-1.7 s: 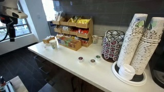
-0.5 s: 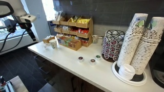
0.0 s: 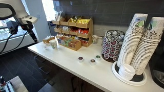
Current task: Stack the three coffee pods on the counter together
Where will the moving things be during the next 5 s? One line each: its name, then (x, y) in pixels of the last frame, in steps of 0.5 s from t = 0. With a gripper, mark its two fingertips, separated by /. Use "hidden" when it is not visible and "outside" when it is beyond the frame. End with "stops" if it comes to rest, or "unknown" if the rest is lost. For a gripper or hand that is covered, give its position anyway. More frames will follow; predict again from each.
maroon-lidded coffee pod: (81, 60) (81, 60) (81, 60) (81, 60) (81, 60) (81, 60) (81, 60) (81, 60) (81, 60) (82, 59) (83, 57)
gripper: (37, 42)/(33, 37) (38, 42)/(34, 38) (50, 45)/(46, 42) (65, 47)/(60, 45) (69, 49)/(65, 46) (71, 51)/(67, 48) (77, 55)/(72, 52) (81, 59)/(74, 56) (84, 61)/(77, 58) (84, 61)/(80, 59) (85, 60)/(81, 58)

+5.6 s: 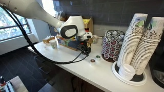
maroon-lidded coffee pod: (85, 54) (91, 54) (93, 58) stops
gripper: (88, 56)/(84, 54) (93, 54)/(89, 53) (95, 58)/(91, 56) (95, 59)/(91, 57) (96, 59)/(91, 56) (97, 57)/(90, 53) (97, 55)/(90, 52) (100, 56)/(93, 53) (102, 57)/(95, 54) (101, 58)/(98, 56) (102, 58)/(98, 56)

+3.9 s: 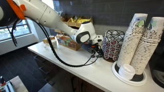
green-lidded coffee pod: (98, 58) (98, 57) (98, 55) (98, 54) (96, 53) (94, 53) (92, 53) (92, 53) stops
gripper: (102, 57)/(95, 54) (101, 58)/(97, 56) (102, 58)/(98, 56) (102, 54)/(98, 52) (100, 49)/(96, 48) (98, 50)/(93, 48) (95, 53)/(91, 51) (95, 53)/(91, 51) (96, 52)/(92, 51) (97, 53)/(92, 52) (97, 53)/(92, 52)

